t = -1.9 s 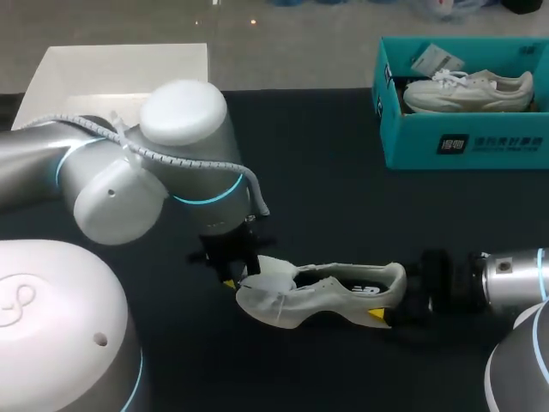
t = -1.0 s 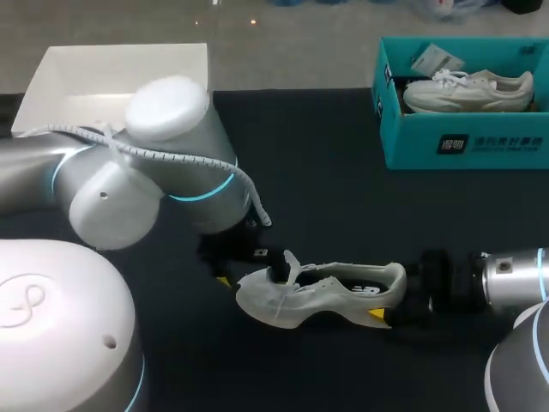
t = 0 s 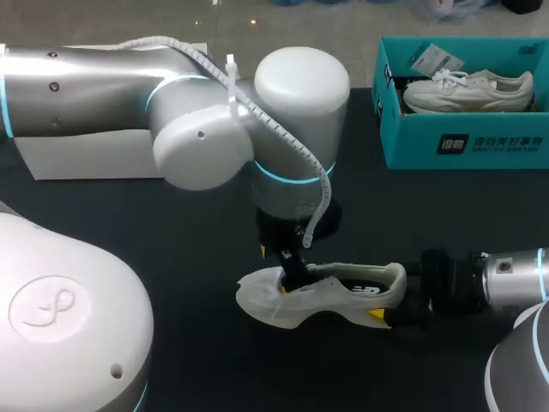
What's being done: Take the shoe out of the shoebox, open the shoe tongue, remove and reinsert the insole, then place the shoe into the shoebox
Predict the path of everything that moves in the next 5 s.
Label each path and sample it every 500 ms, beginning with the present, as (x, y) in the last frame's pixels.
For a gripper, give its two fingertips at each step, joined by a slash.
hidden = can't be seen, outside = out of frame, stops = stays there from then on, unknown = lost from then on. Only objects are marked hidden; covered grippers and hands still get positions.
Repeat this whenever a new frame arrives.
robot's left gripper: (270, 257)/(287, 290) (296, 249)/(296, 253) (322, 250)/(322, 251) (344, 271)/(344, 272) (355, 273)/(355, 274) (355, 272)/(355, 273) (358, 279)/(358, 280) (355, 282)/(355, 282) (344, 297)/(344, 298) (342, 298)/(342, 299) (340, 306)/(340, 307)

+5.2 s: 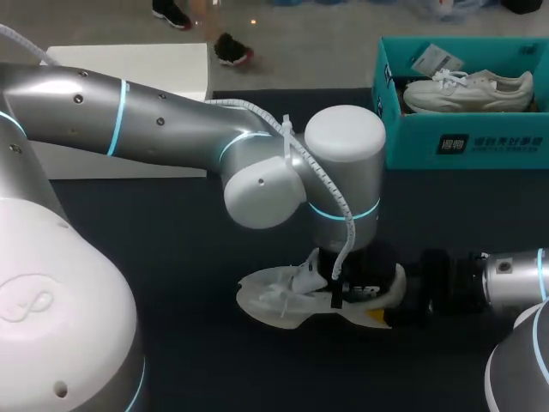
blue and black insole: (324, 293) (324, 293) (324, 292) (325, 290) (326, 287) (330, 283) (335, 279) (340, 276) (339, 275) (338, 274) (344, 275)
robot's left gripper: (340, 304)/(340, 308) (339, 298)/(338, 309) (336, 295)/(336, 299) (335, 291)/(335, 293) (337, 280)/(337, 282) (341, 276)/(341, 277) (347, 275)/(347, 277) (355, 264)/(355, 266) (349, 259)/(349, 261) (349, 259)/(349, 260) (353, 262)/(353, 263)

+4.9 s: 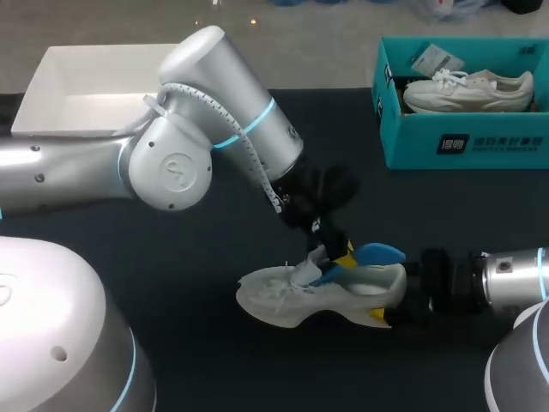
blue and black insole: (338, 273) (368, 285) (373, 288) (372, 288) (372, 288) (377, 278) (383, 264) (391, 250) (399, 236) (399, 236) (417, 250)
robot's left gripper: (352, 263)/(352, 264) (359, 258)/(358, 269) (357, 259)/(354, 292) (364, 254)/(357, 289) (371, 267)/(366, 293) (374, 276)/(373, 278) (374, 263)/(374, 266) (377, 246)/(377, 248) (395, 236)/(395, 238) (395, 236)/(395, 238) (413, 250)/(413, 252)

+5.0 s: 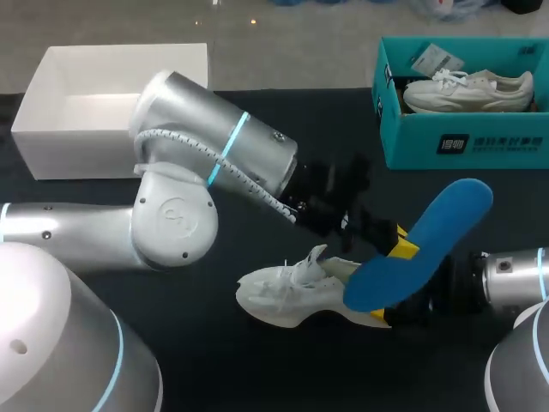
blue and black insole: (417, 250) (397, 286) (377, 286) (374, 282) (367, 275) (349, 247) (329, 205) (314, 184) (308, 179) (321, 179) (341, 180)
robot's left gripper: (413, 250)/(413, 252) (395, 286)/(396, 289) (370, 285)/(371, 288) (371, 284)/(372, 286) (370, 284)/(371, 287) (346, 256)/(346, 259) (326, 204)/(327, 206) (311, 183)/(311, 185) (303, 183)/(303, 185) (317, 183)/(317, 184) (341, 177)/(342, 178)

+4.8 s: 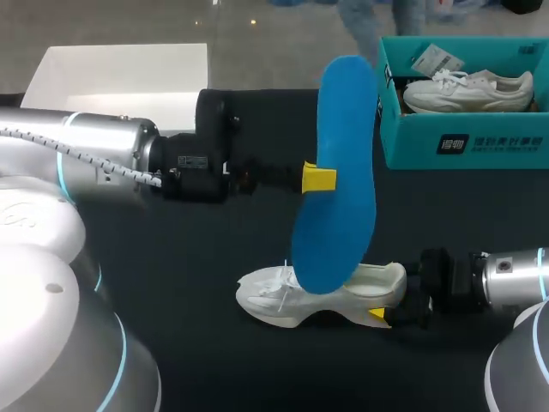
blue and black insole: (338, 179) (345, 181) (350, 182) stops
robot's left gripper: (333, 178)/(333, 179) (346, 178)/(346, 179) stops
robot's right gripper: (370, 312)/(377, 279) (370, 312)/(377, 279) (370, 312)/(377, 279) (370, 312)/(377, 279) (370, 312)/(377, 279) (370, 312)/(377, 279) (370, 315)/(378, 277) (374, 314)/(382, 276) (381, 302)/(390, 263) (386, 301)/(397, 262) (390, 301)/(403, 261)

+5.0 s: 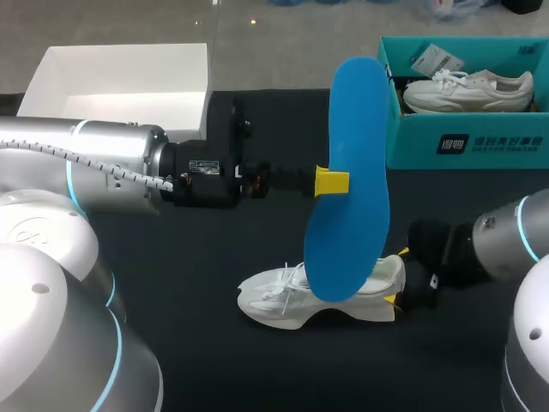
robot's right gripper: (390, 301)/(403, 261) (389, 294)/(397, 253) (396, 291)/(402, 250) (391, 288)/(396, 247) (391, 289)/(396, 247) (392, 289)/(396, 247) (391, 289)/(396, 248) (383, 282)/(386, 240) (365, 278)/(368, 237) (358, 276)/(361, 241) (343, 280)/(345, 255)

